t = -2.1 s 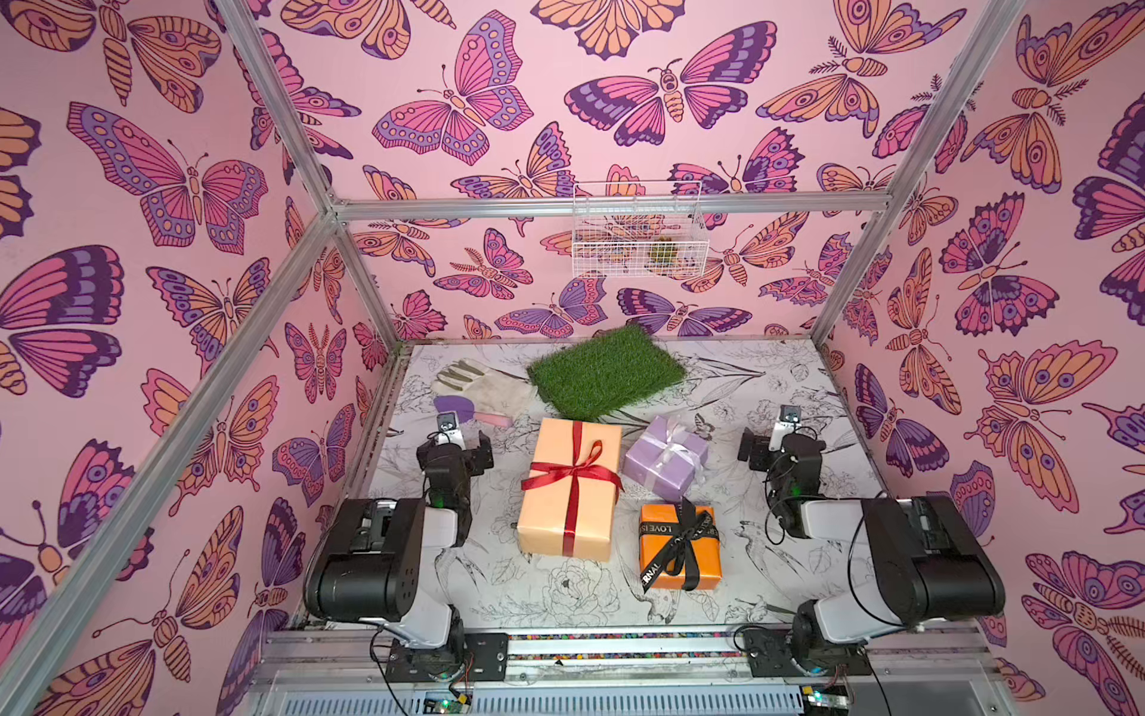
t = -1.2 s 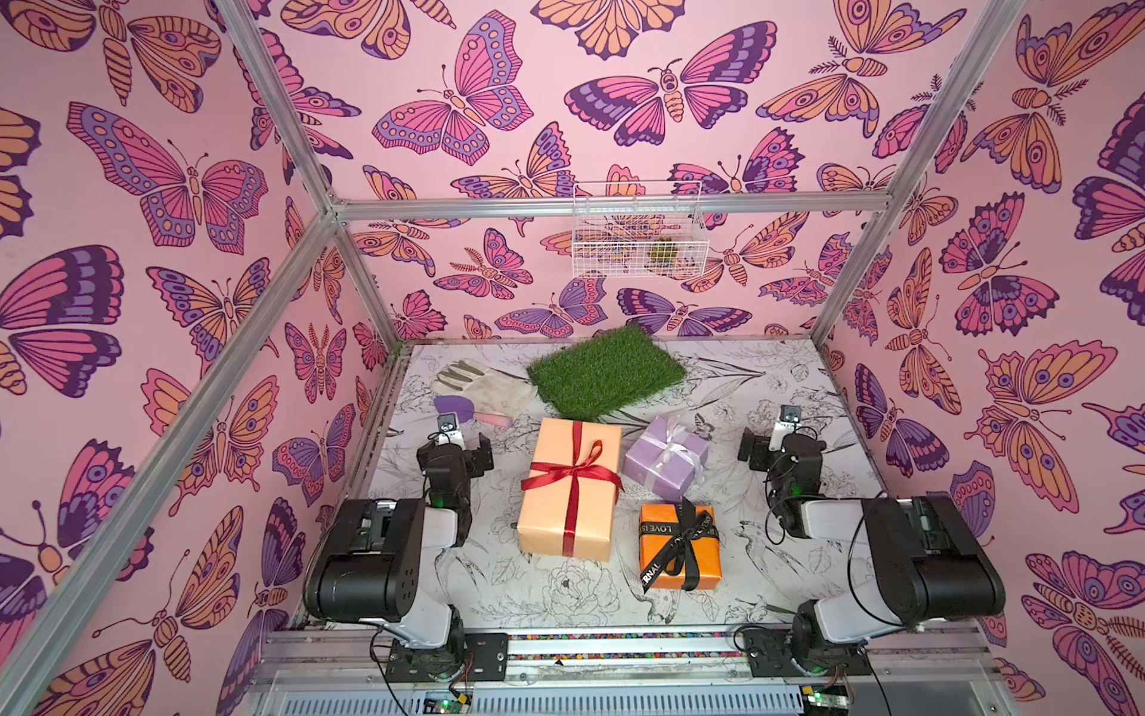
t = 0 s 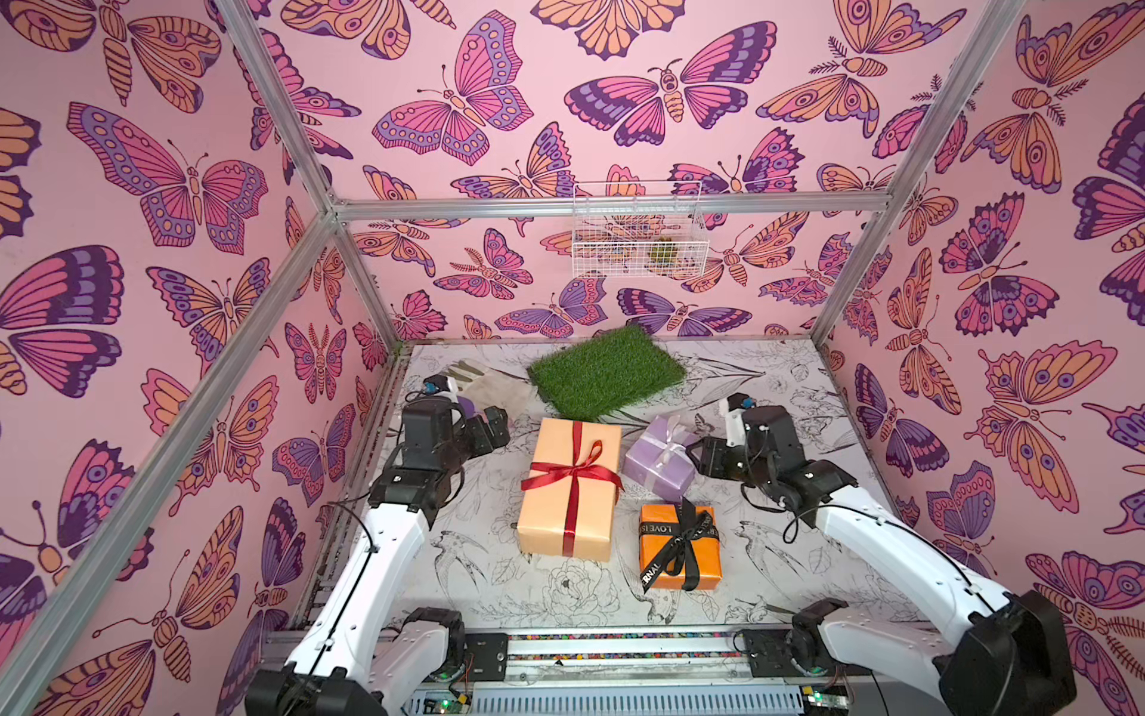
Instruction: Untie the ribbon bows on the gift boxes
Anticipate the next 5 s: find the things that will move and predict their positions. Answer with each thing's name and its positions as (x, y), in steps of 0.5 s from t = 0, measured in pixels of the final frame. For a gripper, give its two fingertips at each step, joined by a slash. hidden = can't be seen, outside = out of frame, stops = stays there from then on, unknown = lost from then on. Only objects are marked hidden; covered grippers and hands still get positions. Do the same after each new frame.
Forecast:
peach gift box with red bow: (571, 487) (537, 488) (508, 488) (498, 487) stops
orange gift box: (680, 546) (680, 546) (680, 546) (680, 546) (674, 543) (666, 539) (663, 534) stops
black printed ribbon: (680, 541) (680, 541) (680, 541) (680, 541) (674, 538) (666, 534) (663, 528) (665, 521) stops
left gripper: (494, 408)/(504, 435) (510, 410)/(520, 436) (527, 415)/(538, 439) (552, 430)/(564, 447) (588, 449)/(596, 468) (627, 468)/(629, 491) (644, 475)/(643, 499) (628, 462)/(628, 483) (631, 474)/(630, 496) (638, 489)/(636, 512) (641, 491)/(639, 513)
right gripper: (689, 446)/(692, 465) (613, 459)/(617, 475) (567, 466)/(570, 481) (637, 451)/(639, 469) (664, 472)/(665, 493) (681, 503)/(680, 525) (693, 512)/(691, 535) (698, 491)/(698, 511) (688, 480)/(688, 500) (676, 474)/(676, 495) (676, 479)/(676, 498)

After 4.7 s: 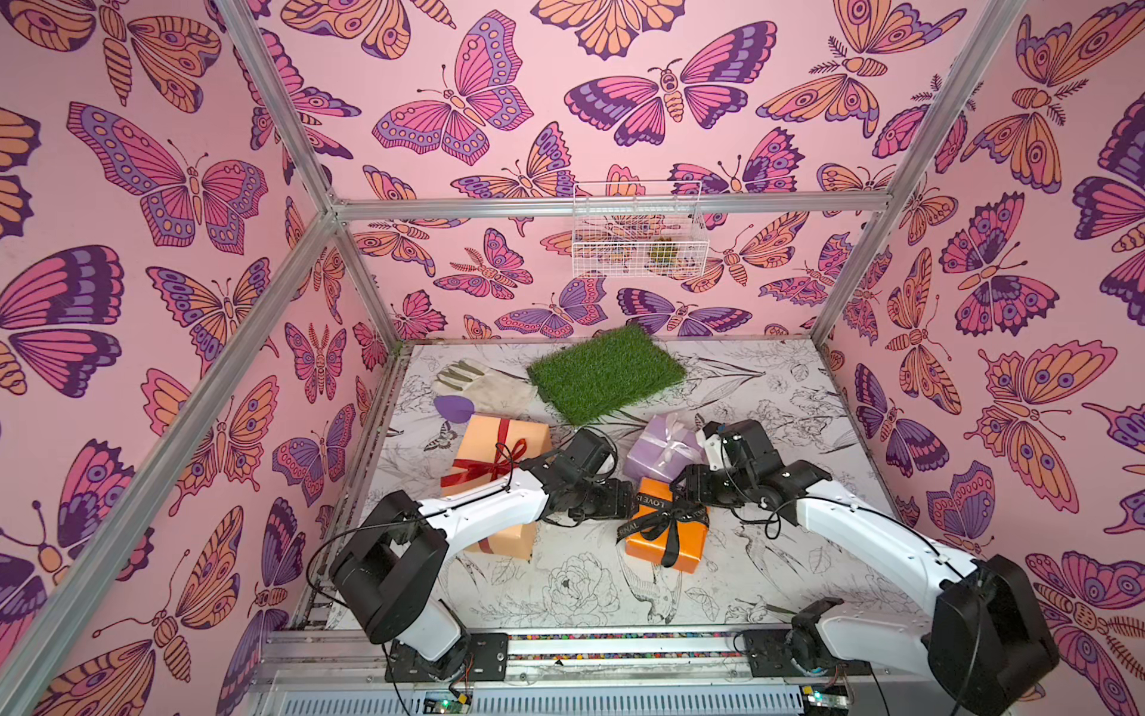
left gripper: (641, 489)/(639, 512) (641, 493)/(639, 514) (636, 511)/(631, 529) (635, 525)/(630, 534) (634, 522)/(632, 528) (603, 498)/(602, 503) (609, 490)/(607, 500) (625, 487)/(623, 503) (641, 484)/(639, 506) stops
right gripper: (675, 478)/(675, 498) (677, 479)/(677, 499) (678, 481)/(678, 499) (679, 486)/(679, 499) (687, 491)/(687, 498) (725, 489)/(725, 495) (722, 497)/(722, 505) (707, 507)/(708, 519) (692, 517)/(693, 532) (687, 507)/(689, 524) (688, 491)/(690, 508)

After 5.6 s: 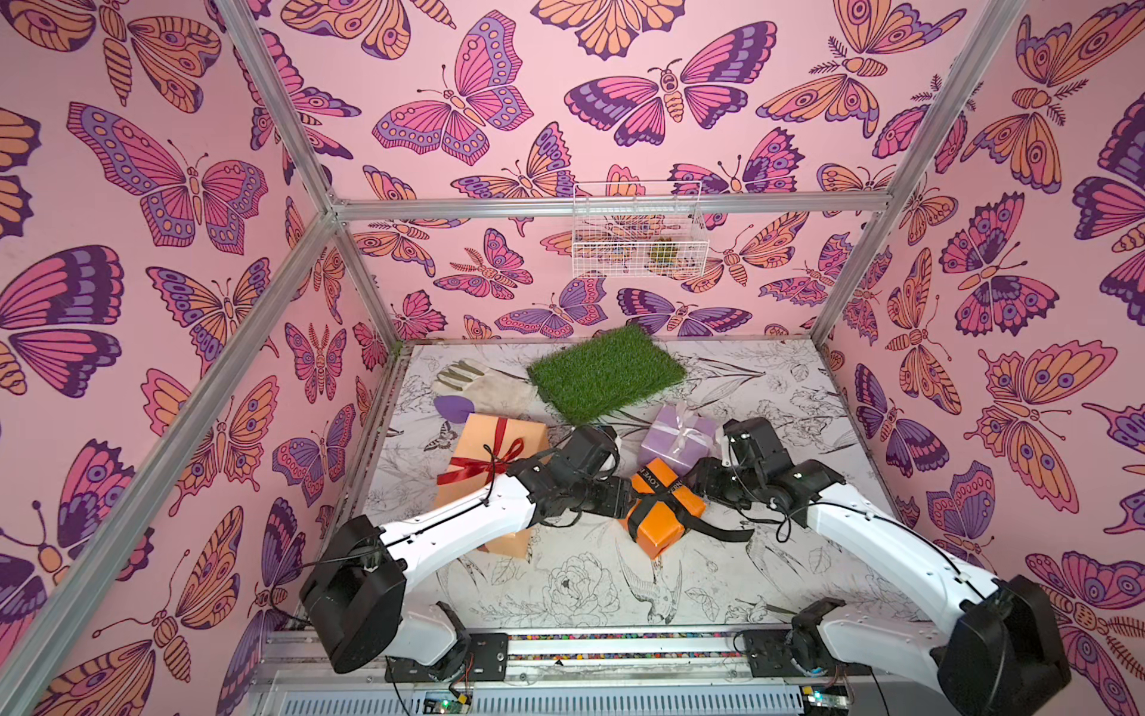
left gripper: (637, 487)/(632, 514) (649, 491)/(638, 520) (661, 496)/(645, 526) (653, 502)/(635, 533) (632, 509)/(615, 542) (623, 507)/(609, 540) (636, 498)/(621, 529) (637, 497)/(621, 525) (641, 490)/(626, 519) (635, 499)/(628, 514) (605, 490)/(599, 508)
right gripper: (689, 471)/(691, 489) (683, 473)/(686, 489) (677, 475)/(682, 490) (686, 480)/(695, 498) (704, 485)/(720, 510) (712, 485)/(734, 515) (697, 482)/(718, 510) (694, 489)/(710, 509) (698, 492)/(712, 510) (691, 492)/(701, 508) (709, 494)/(712, 501)

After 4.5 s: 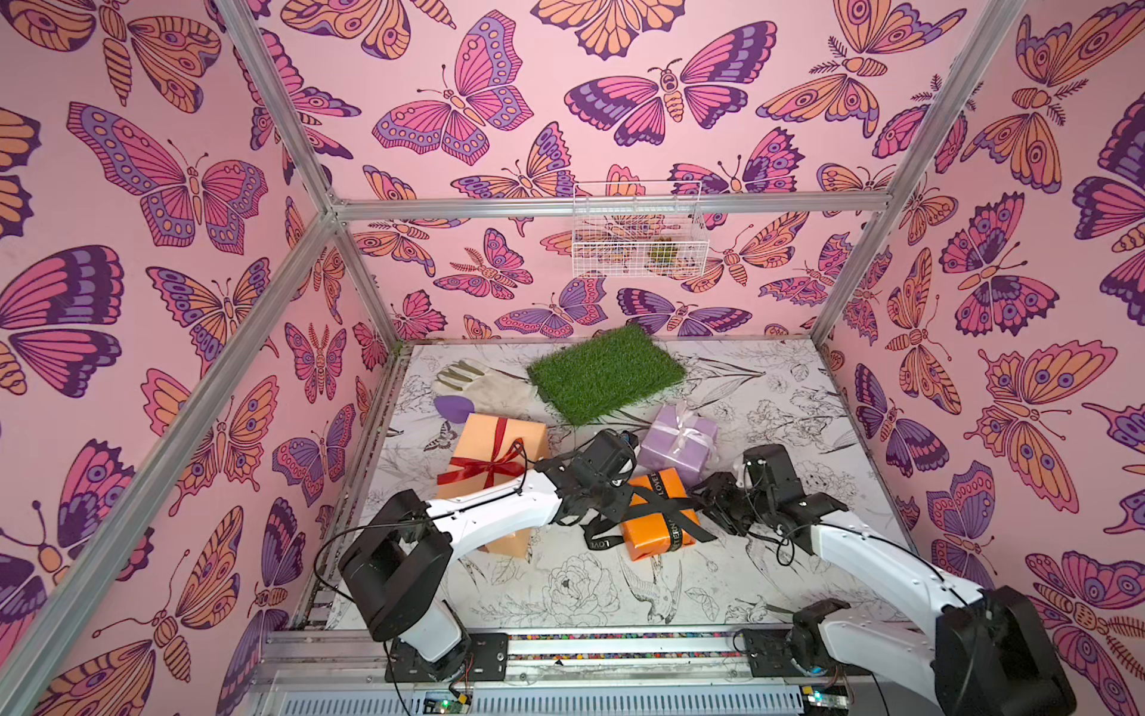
black printed ribbon: (657, 512) (651, 512) (657, 512) (665, 515) (671, 517) (671, 517) (674, 516) stops
left gripper: (635, 499)/(628, 514) (605, 490)/(599, 508) (574, 490)/(572, 499) (578, 497)/(576, 508) (597, 497)/(595, 514) (632, 486)/(630, 512) (643, 480)/(639, 506) stops
right gripper: (691, 492)/(701, 508) (709, 494)/(712, 501) (757, 501)/(760, 508) (753, 494)/(773, 517) (734, 490)/(763, 523) (704, 496)/(725, 527) (704, 509)/(712, 521) (736, 509)/(740, 516) (708, 473)/(712, 491) (666, 480)/(676, 507) (655, 487)/(669, 514)

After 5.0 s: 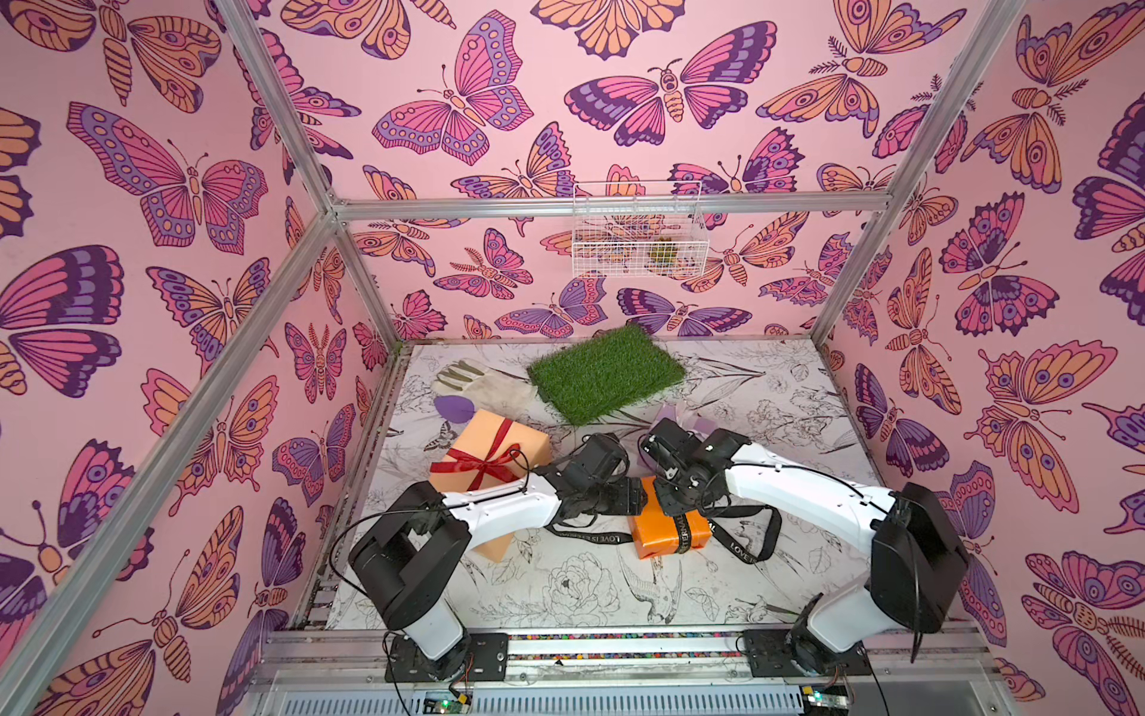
black printed ribbon: (680, 523) (680, 523) (666, 521) (662, 521) (662, 521) (662, 521) (661, 520) (660, 519) (658, 521) (657, 517) (658, 508)
left gripper: (646, 485)/(644, 510) (646, 485)/(644, 510) (630, 489)/(626, 510) (621, 489)/(619, 510) (615, 480)/(614, 501) (638, 483)/(636, 504) (647, 482)/(646, 503) (652, 480)/(650, 502) stops
right gripper: (655, 487)/(669, 514) (648, 490)/(662, 517) (653, 483)/(657, 496) (649, 489)/(653, 496) (653, 489)/(655, 496) (656, 489)/(658, 496) (658, 483)/(660, 490) (660, 476)/(662, 481) (661, 467)/(663, 473) (665, 453)/(666, 459) (669, 436)/(671, 441)

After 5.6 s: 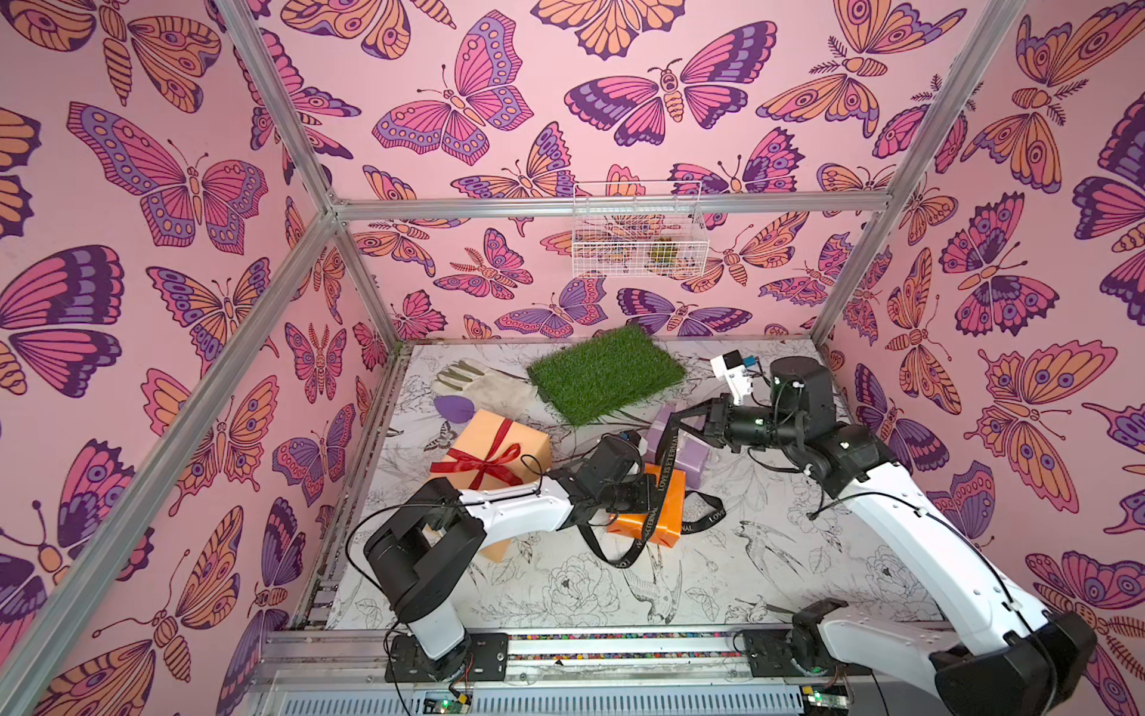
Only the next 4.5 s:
black printed ribbon: (658, 498) (667, 458) (679, 446) (677, 455) (669, 463) (664, 468) (667, 466) (655, 455) (655, 467) (649, 480)
left gripper: (657, 483)/(655, 507) (651, 478)/(649, 501) (650, 473)/(648, 496) (637, 468)/(635, 488) (648, 452)/(636, 481) (668, 421)/(652, 455) (682, 417)/(668, 447) (673, 433)/(664, 447) (667, 419)/(660, 437) (675, 421)/(667, 440)
right gripper: (675, 415)/(676, 421) (698, 360)/(699, 365) (717, 339)/(719, 344) (689, 368)/(691, 374) (657, 389)/(659, 395) (651, 394)/(653, 399) (679, 382)/(681, 388) (701, 374)/(703, 379) (703, 405)/(707, 410) (666, 462)/(676, 483)

